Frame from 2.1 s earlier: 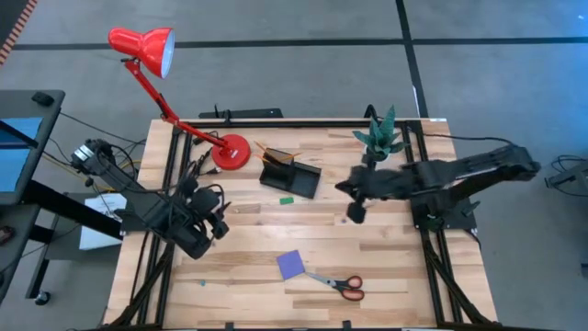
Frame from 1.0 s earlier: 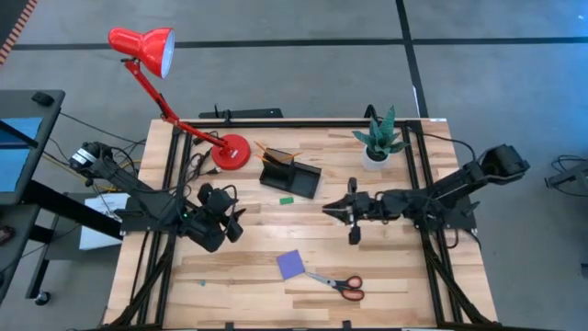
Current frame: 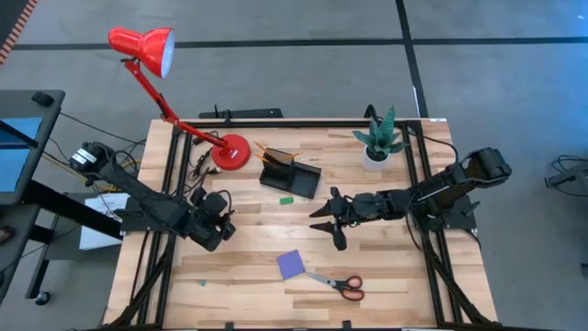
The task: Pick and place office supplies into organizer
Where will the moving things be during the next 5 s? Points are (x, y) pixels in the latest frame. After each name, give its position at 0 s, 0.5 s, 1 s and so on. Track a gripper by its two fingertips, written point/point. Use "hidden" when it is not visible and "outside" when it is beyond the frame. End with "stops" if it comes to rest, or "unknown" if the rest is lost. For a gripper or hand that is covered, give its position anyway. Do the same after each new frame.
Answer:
robot's left gripper: (228, 203)/(234, 210) (229, 205)/(234, 213) (233, 206)/(237, 214) (234, 206)/(238, 215) (234, 206)/(238, 214) (234, 206)/(239, 213) (236, 206)/(240, 213) (237, 208)/(240, 212) (242, 209)/(243, 211) (260, 199)/(261, 201) (274, 176)/(275, 178)

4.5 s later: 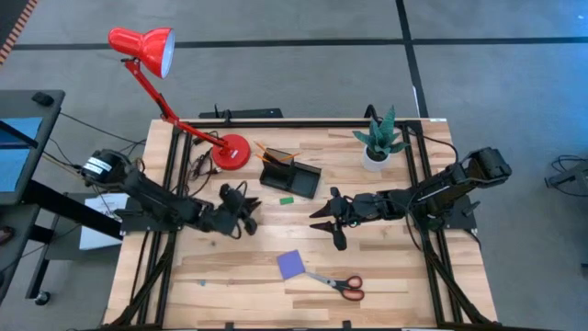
robot's left gripper: (260, 199)/(261, 201) (274, 176)/(275, 178) (277, 173)/(278, 174) (278, 171)/(282, 179) (267, 181)/(271, 189) (238, 218)/(241, 227) (212, 232)/(217, 240) (206, 239)/(209, 247) (209, 239)/(212, 251) (210, 236)/(213, 249) (214, 235)/(217, 248)

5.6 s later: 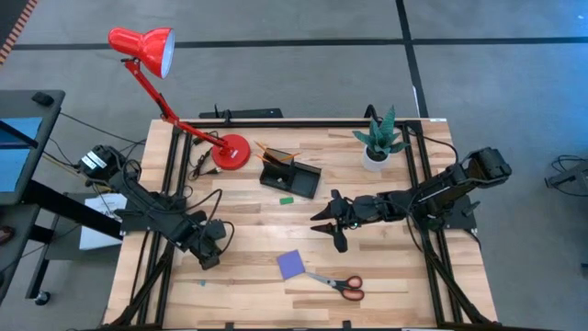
robot's left gripper: (212, 239)/(214, 244) (221, 240)/(221, 241) (250, 207)/(251, 208) (277, 180)/(278, 181) (280, 174)/(281, 176) (279, 175)/(283, 183) (276, 174)/(280, 182) (257, 177)/(261, 185) (231, 193)/(237, 201) (226, 213)/(231, 220) (231, 264)/(231, 273)
robot's right gripper: (311, 228)/(310, 220) (311, 228)/(310, 220) (311, 228)/(310, 220) (311, 229)/(310, 221) (311, 229)/(310, 221) (311, 229)/(310, 221) (311, 229)/(311, 221) (316, 234)/(316, 227) (328, 251)/(328, 244) (321, 226)/(323, 220) (322, 230)/(324, 223)

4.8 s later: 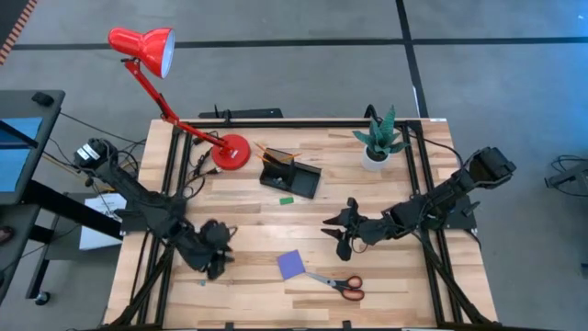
robot's left gripper: (233, 251)/(235, 260) (229, 280)/(230, 289) (228, 281)/(230, 292) (224, 276)/(226, 285) (226, 269)/(229, 277) (227, 271)/(230, 279) (227, 272)/(231, 279) (226, 272)/(228, 277) (234, 264)/(234, 264) (255, 204)/(255, 204) (273, 168)/(273, 168)

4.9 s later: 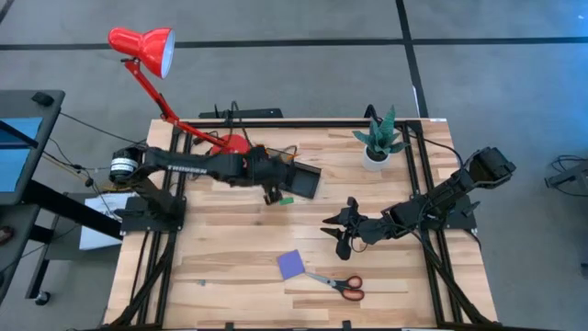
robot's left gripper: (277, 174)/(277, 174) (273, 171)/(273, 171) (270, 169)/(270, 169) (270, 172)/(270, 172) (269, 173)/(271, 179) (267, 188)/(268, 192) (224, 199)/(226, 202) (202, 249)/(204, 251) (203, 264)/(203, 267) (198, 285)/(198, 289) (198, 277)/(200, 287)

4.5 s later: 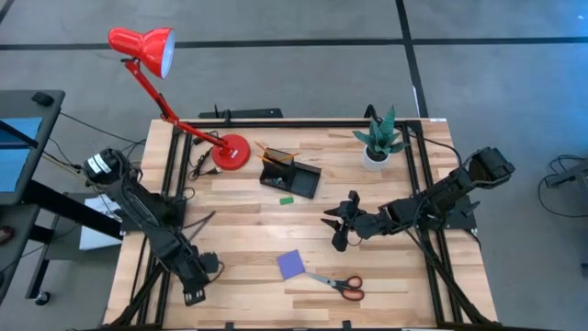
robot's left gripper: (198, 285)/(198, 289) (198, 277)/(200, 287) (200, 276)/(201, 286) (203, 281)/(204, 292) (203, 282)/(204, 292) (207, 297)/(212, 306) (207, 304)/(213, 311) (195, 308)/(201, 316) (202, 304)/(209, 312) stops

